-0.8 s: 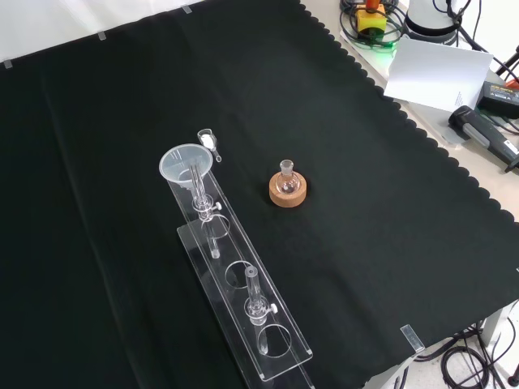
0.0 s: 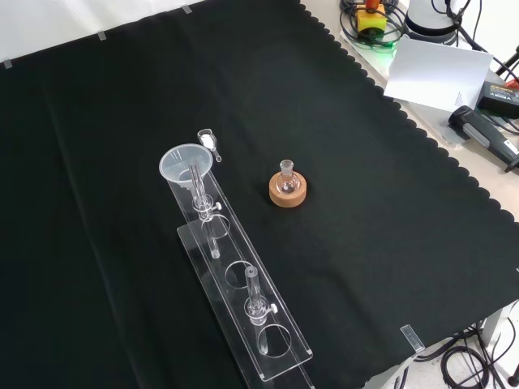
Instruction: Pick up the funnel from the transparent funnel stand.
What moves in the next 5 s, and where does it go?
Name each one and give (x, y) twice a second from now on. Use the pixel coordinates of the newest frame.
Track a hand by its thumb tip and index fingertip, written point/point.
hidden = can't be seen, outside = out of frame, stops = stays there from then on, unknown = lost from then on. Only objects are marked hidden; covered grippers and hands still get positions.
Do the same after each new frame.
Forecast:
five-fingered robot hand: outside outside outside (256, 24)/(159, 4) (248, 49)/(150, 27) (246, 71)/(147, 55) (240, 96)/(141, 86) (234, 120)/(138, 116) (237, 131)/(138, 135) (243, 140)/(143, 151) (249, 152)/(151, 167)

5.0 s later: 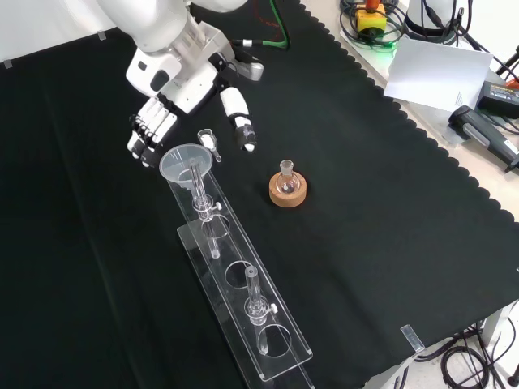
translucent plastic funnel: (187, 171) (187, 171) (187, 171) (187, 171) (188, 171) (190, 170) (193, 169) (199, 168) (201, 165) (200, 160) (195, 148)
glass tube with stopcock: (204, 207) (204, 207) (204, 207) (204, 207) (205, 207) (208, 206) (210, 206) (215, 205) stops
five-fingered robot hand: (249, 152)/(151, 167) (251, 165)/(157, 179) (247, 169)/(155, 178) (243, 172)/(151, 175) (238, 175)/(149, 174) (232, 177)/(150, 177) (227, 176)/(153, 177) (229, 175)/(162, 178) (229, 173)/(164, 173) (226, 168)/(163, 165) (222, 158)/(157, 153)

